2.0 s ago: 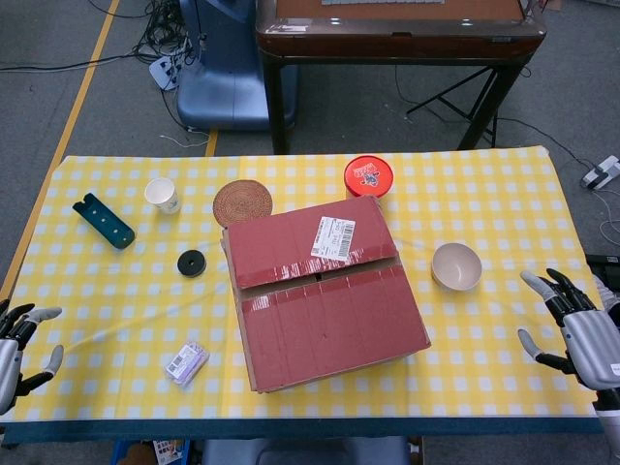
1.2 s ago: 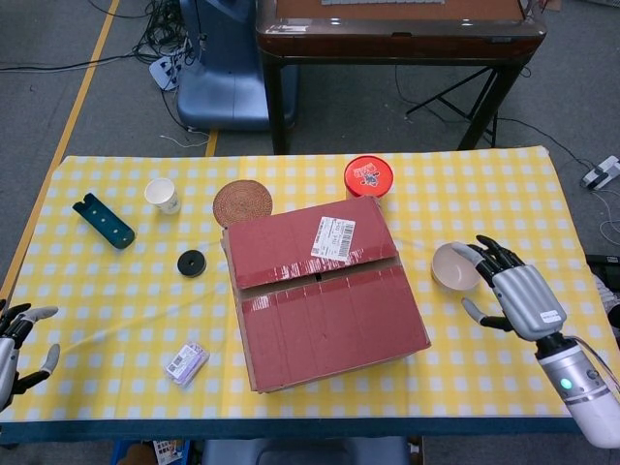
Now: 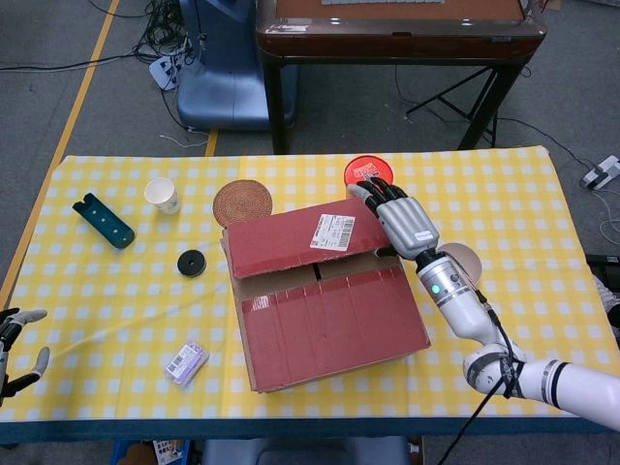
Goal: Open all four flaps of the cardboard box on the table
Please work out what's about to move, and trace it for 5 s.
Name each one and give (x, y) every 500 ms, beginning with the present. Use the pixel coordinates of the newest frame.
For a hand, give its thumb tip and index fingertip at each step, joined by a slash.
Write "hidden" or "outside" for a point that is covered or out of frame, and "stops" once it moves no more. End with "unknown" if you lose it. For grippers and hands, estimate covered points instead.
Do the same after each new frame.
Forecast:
left robot hand: (46, 350)/(45, 314) (44, 351)/(44, 316) (40, 356)/(40, 321) (45, 357)/(46, 325) (50, 362)/(53, 332) (49, 365)/(52, 335) (49, 365)/(52, 335) (54, 363)/(58, 333) (57, 362)/(61, 332) stops
right robot hand: (371, 251)/(350, 188) (356, 179)/(347, 121) (366, 165)/(361, 108) (370, 195)/(353, 160) (402, 258)/(379, 254) (402, 268)/(380, 266) (402, 271)/(381, 267) (422, 279)/(392, 274) (441, 295)/(398, 301) (461, 332)/(416, 346) (476, 325)/(429, 340)

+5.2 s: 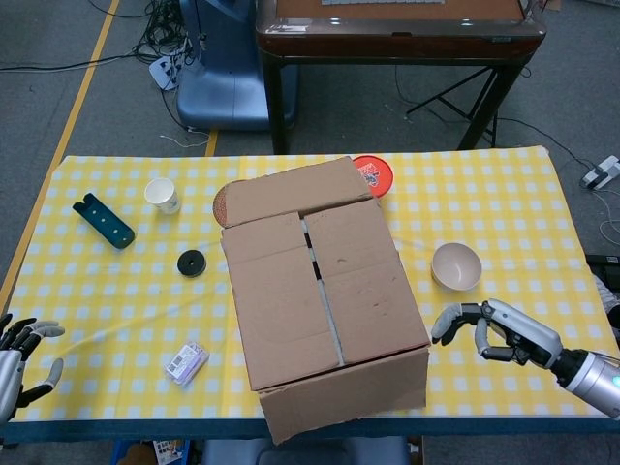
left robot hand: (60, 360)/(63, 331) (100, 343)/(109, 312) (189, 333)/(207, 303) (271, 339)/(291, 310) (316, 334)/(327, 307) (334, 331)/(337, 306) (336, 332)/(336, 308) (336, 331)/(335, 307) (332, 327)/(329, 303) (311, 313)/(305, 287) (279, 305)/(274, 280)
right robot hand: (481, 322)/(435, 337) (472, 307)/(443, 298) (476, 296)/(465, 264) (486, 286)/(479, 250) (490, 287)/(482, 250) (496, 289)/(488, 252) (502, 291)/(495, 253) (505, 291)/(498, 252) (506, 290)/(500, 251) (505, 289)/(499, 248) (502, 286)/(496, 242)

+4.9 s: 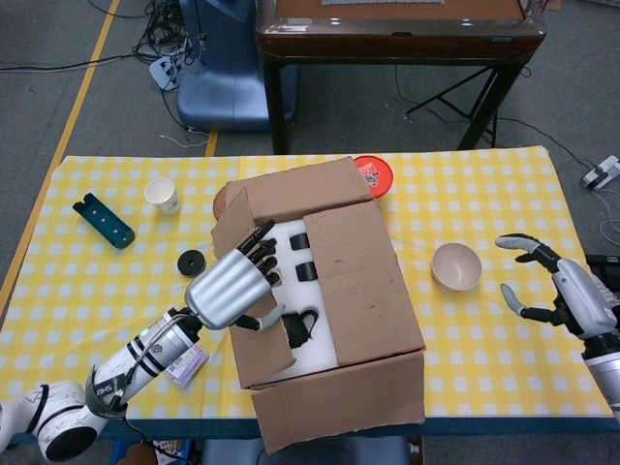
left robot hand: (283, 307)/(279, 282) (262, 295)/(254, 271) (243, 285)/(233, 263) (218, 278)/(209, 254) (195, 271)/(183, 252) (161, 258)/(149, 247) (113, 265)/(108, 254) (85, 283)/(81, 272) (74, 294)/(71, 284) (71, 297)/(69, 287) (66, 296)/(65, 286)
right robot hand: (503, 286)/(497, 242) (500, 286)/(494, 241) (504, 284)/(498, 240) (502, 282)/(497, 239) (495, 284)/(486, 243) (469, 284)/(444, 256) (406, 288)/(373, 278) (355, 300)/(329, 298) (328, 310)/(306, 309) (322, 310)/(302, 307) (333, 302)/(314, 297)

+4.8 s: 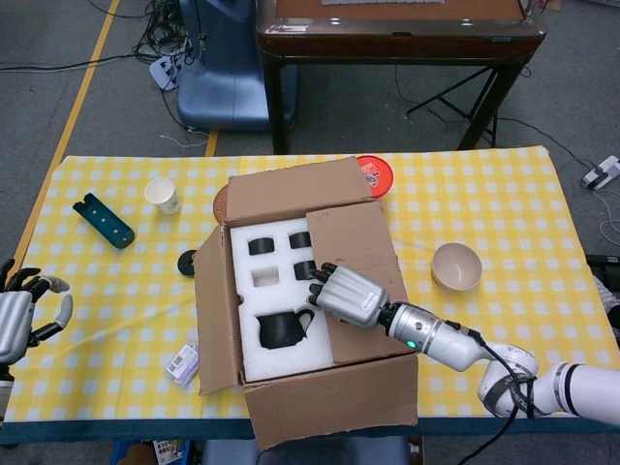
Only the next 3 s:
right robot hand: (329, 306)/(311, 302) (340, 294)/(321, 286) (365, 273)/(345, 261) (408, 255)/(387, 243) (478, 245)/(457, 238) (517, 259)/(494, 250) (533, 297)/(516, 267)

